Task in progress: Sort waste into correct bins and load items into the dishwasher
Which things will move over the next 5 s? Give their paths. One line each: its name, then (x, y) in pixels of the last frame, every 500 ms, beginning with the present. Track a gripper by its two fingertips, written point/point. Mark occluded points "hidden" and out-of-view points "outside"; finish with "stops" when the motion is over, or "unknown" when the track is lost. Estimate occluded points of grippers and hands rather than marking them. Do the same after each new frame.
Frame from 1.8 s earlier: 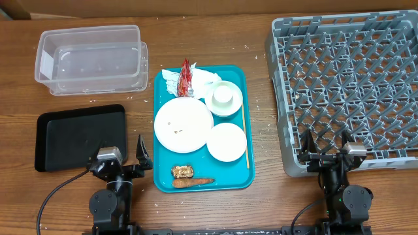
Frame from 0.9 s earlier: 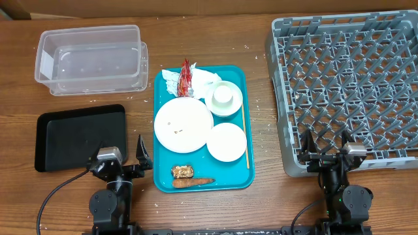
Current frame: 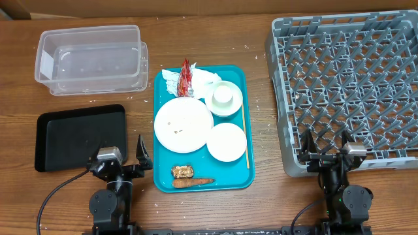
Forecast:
robot's left gripper: (105, 141)/(139, 136) (105, 141)/(139, 136) (127, 135)/(157, 138) (132, 122)/(162, 125) (168, 81)/(193, 80) (152, 97)/(183, 96) (152, 101)/(180, 107) (162, 102)/(180, 109) (164, 103)/(179, 109) (167, 104)/(176, 108) (169, 109)/(172, 110)

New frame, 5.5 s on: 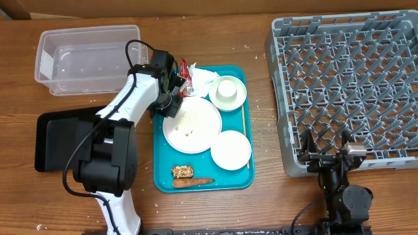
large white plate: (192, 125) (192, 129) (188, 126) (182, 123) (163, 116) (128, 116) (91, 130) (63, 144) (53, 158) (51, 163) (49, 169)
white rice: (190, 123) (190, 127) (186, 125) (180, 122) (162, 117) (127, 117) (92, 129) (67, 138) (58, 145) (57, 150) (56, 156)
robot's left gripper: (170, 112)/(170, 112) (166, 119)/(167, 119) (159, 121)/(159, 121) (157, 119)/(157, 119) (135, 118)/(135, 118) (95, 129)/(95, 129) (68, 150)/(68, 150) (43, 172)/(43, 172) (33, 185)/(33, 184) (43, 193)/(43, 193) (33, 194)/(33, 194)

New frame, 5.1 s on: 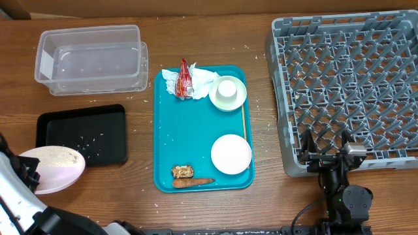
large white plate: (49, 170) (50, 164) (51, 159) (50, 153) (44, 146) (39, 139) (37, 122) (34, 118) (33, 114) (69, 102) (127, 85)
white rice: (56, 157) (62, 150) (68, 144) (73, 140) (76, 139) stops
robot's left gripper: (32, 194)/(32, 193) (32, 181)/(33, 181) (32, 176)/(33, 176) (27, 171)/(27, 171) (20, 154)/(20, 154) (14, 145)/(14, 145) (16, 128)/(17, 128) (15, 117)/(15, 117) (14, 115)/(14, 115) (45, 117)/(45, 117) (98, 91)/(98, 91)

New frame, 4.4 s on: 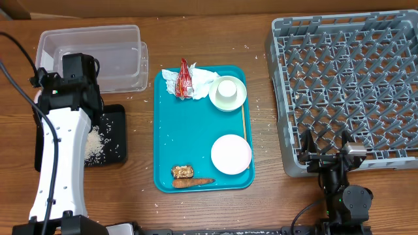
large white plate: (57, 108) (116, 80) (172, 104) (188, 125) (184, 133) stops
red wrapper: (184, 80) (184, 80) (184, 80) (184, 80) (184, 80) (184, 80) (184, 80) (184, 80) (184, 78) (183, 72) (183, 66)
robot's left gripper: (40, 122)/(40, 122) (82, 93)/(82, 93) (140, 110)/(140, 110) (160, 126)/(160, 126) (150, 134)/(160, 132) (146, 125)/(157, 123) (153, 83)/(174, 79) (165, 81)/(184, 79) (175, 88)/(184, 88) (175, 90)/(183, 89) (177, 91)/(177, 91)

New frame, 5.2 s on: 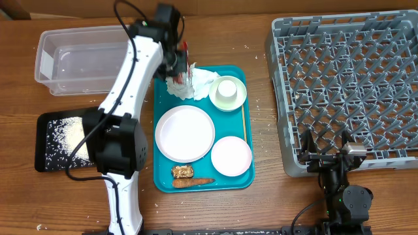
red wrapper: (182, 64) (111, 40) (99, 64) (97, 63) (97, 63) (97, 63) (97, 63) (97, 63) (97, 63) hidden (95, 63)
crumpled white napkin: (204, 83) (204, 83) (204, 83) (204, 83) (204, 83) (204, 84) (192, 75) (166, 50) (75, 23) (109, 60) (110, 60)
robot's left gripper: (174, 73)/(174, 73) (105, 38)/(105, 38) (79, 55)/(105, 42) (166, 61)/(191, 58) (180, 76)/(199, 73) (191, 84)/(208, 82) (195, 85)/(195, 85) (156, 48)/(156, 48) (75, 56)/(92, 47) (99, 66)/(130, 55) (165, 81)/(191, 82)

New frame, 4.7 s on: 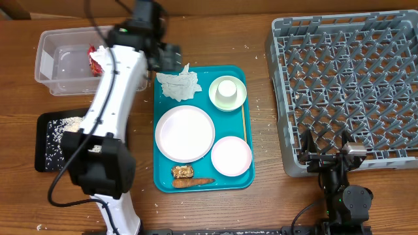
thin crumpled white tissue: (179, 84) (179, 84) (178, 85) hidden hidden (73, 65) stops
robot's left gripper: (144, 64)/(176, 63) (169, 89)/(192, 91) (178, 93)/(184, 94) (147, 26)/(147, 26) (65, 46)/(87, 39) (75, 63)/(106, 51) (37, 80)/(64, 58) (33, 83)/(59, 60) stops
robot's right gripper: (308, 130)/(343, 131) (308, 130)/(343, 131) (308, 130)/(343, 131) (308, 130)/(343, 131) (308, 130)/(343, 131) (308, 130)/(343, 131) (308, 130)/(343, 131) (311, 128)/(348, 129) (304, 148)/(342, 127) (321, 127)/(364, 105) (265, 27)/(293, 9)

